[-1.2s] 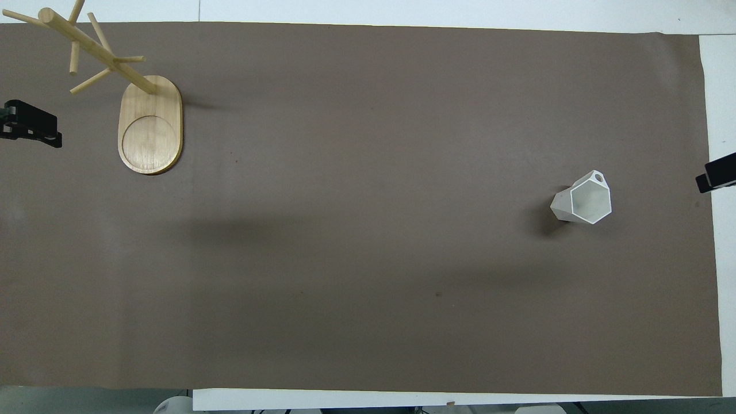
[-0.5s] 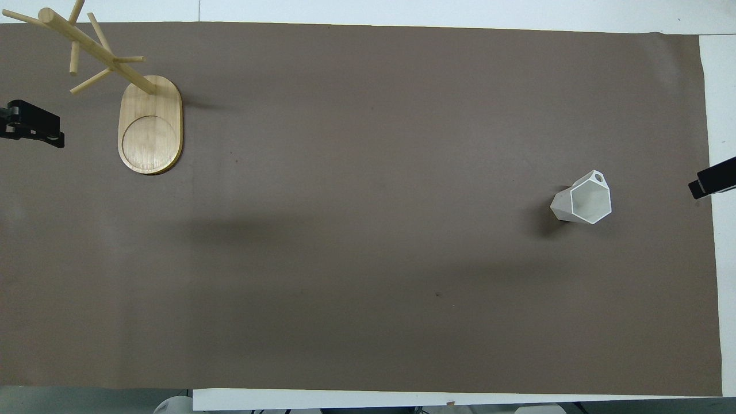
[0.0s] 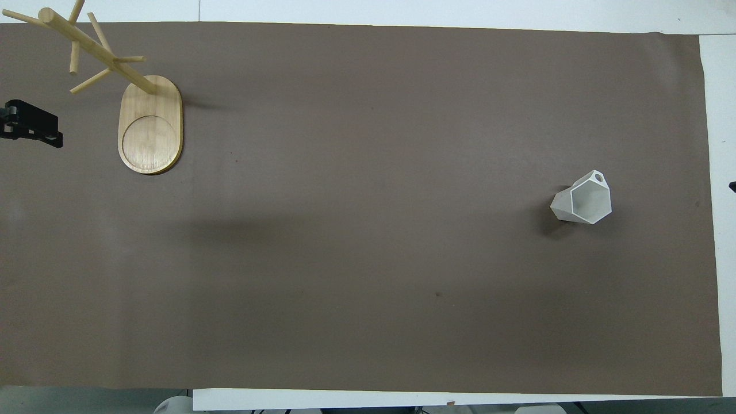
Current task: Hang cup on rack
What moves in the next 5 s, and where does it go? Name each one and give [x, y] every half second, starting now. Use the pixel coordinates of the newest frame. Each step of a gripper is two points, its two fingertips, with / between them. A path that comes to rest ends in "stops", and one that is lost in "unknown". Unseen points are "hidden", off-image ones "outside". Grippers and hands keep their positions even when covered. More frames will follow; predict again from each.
white hexagonal cup: [583, 199] [583, 199] [583, 199] [582, 198] [578, 197] [549, 186] [449, 156] [344, 148] [315, 161] [321, 158] [305, 138]
robot's left gripper: [52, 140]/outside [52, 140]/outside [52, 140]/outside [52, 140]/outside [52, 140]/outside [52, 140]/outside [82, 137]/[19, 144] [262, 142]/[210, 153] [305, 155]/[261, 162] [307, 172]/[300, 173] [302, 157]/[296, 160]
robot's right gripper: outside/[735, 186] [682, 172]/[681, 213] [611, 198]/[613, 238] [587, 185]/[588, 226] [566, 184]/[564, 225] [542, 180]/[542, 214] [439, 139]/[438, 175] [322, 148]/[309, 187] [321, 149]/[307, 187] [319, 151]/[305, 189] [336, 136]/[320, 182]

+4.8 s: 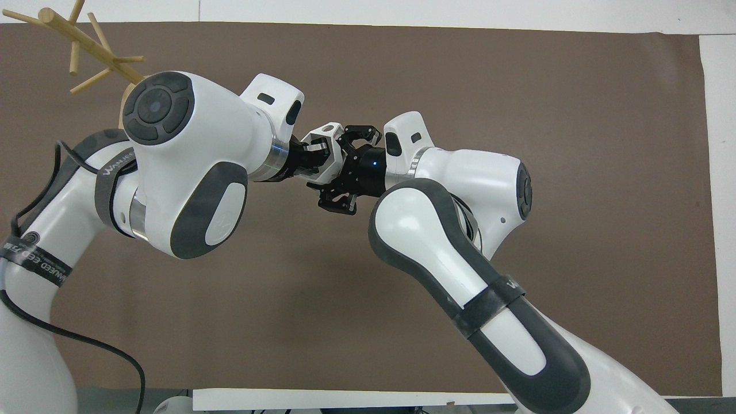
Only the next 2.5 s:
white hexagonal cup: [323, 154] [280, 116] [220, 81] [168, 75] [155, 76] [148, 67]
robot's left gripper: [310, 165]/[304, 168] [267, 133]/[263, 136] [213, 95]/[210, 99] [162, 90]/[160, 94] [145, 94]/[143, 98] [149, 109]/[136, 134]
robot's right gripper: [324, 144]/[310, 183] [370, 127]/[361, 175] [569, 143]/[568, 189] [710, 157]/[685, 192] outside/[703, 181] outside/[703, 180]

